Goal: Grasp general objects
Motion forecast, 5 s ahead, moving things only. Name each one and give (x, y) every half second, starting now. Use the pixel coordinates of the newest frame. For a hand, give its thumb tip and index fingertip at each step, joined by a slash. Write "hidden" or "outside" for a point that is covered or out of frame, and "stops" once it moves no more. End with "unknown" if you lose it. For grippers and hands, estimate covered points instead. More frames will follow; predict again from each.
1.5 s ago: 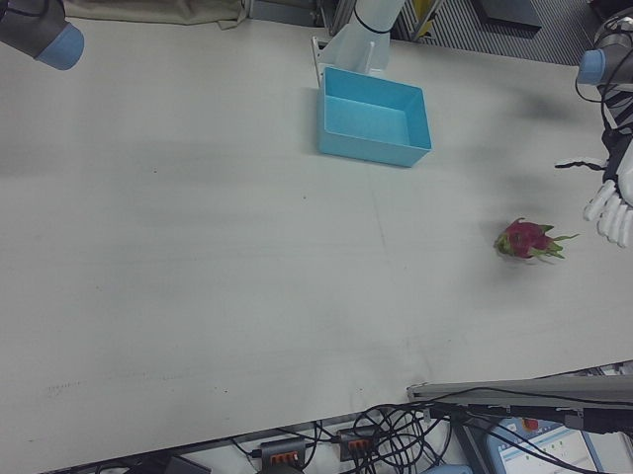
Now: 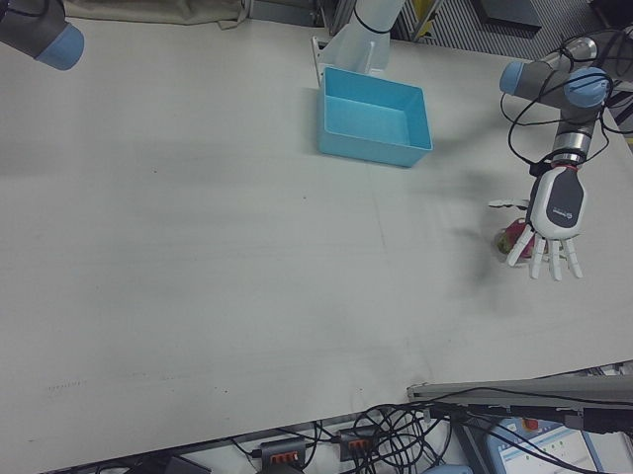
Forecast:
white five-fingered robot hand: (490, 204)/(510, 264) (500, 208)/(520, 265) (511, 211)/(530, 265) (512, 215)/(532, 268) (511, 217)/(531, 272) (511, 212)/(529, 271) (511, 212)/(529, 271) (511, 212)/(529, 270) (512, 211)/(529, 269) (514, 211)/(531, 260) (514, 213)/(534, 256)

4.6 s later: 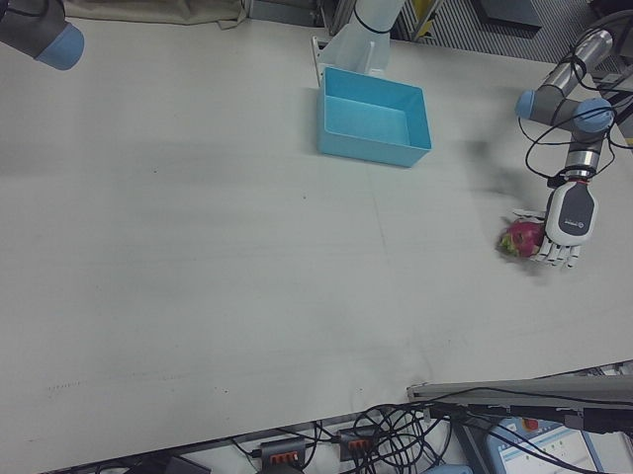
pink dragon fruit: (529, 238) (529, 235) (527, 230) (513, 216) (495, 198) (455, 157) (415, 115) (384, 90) (377, 103) (369, 116) (369, 119)
white five-fingered robot hand: (514, 211)/(531, 259) (514, 213)/(534, 255) (511, 211)/(534, 251) (497, 195)/(517, 238) (481, 175)/(495, 222) (449, 132)/(451, 183) (417, 90)/(406, 143) (397, 59)/(373, 116) (407, 57)/(370, 119) (417, 56)/(366, 121) (431, 79)/(382, 151)

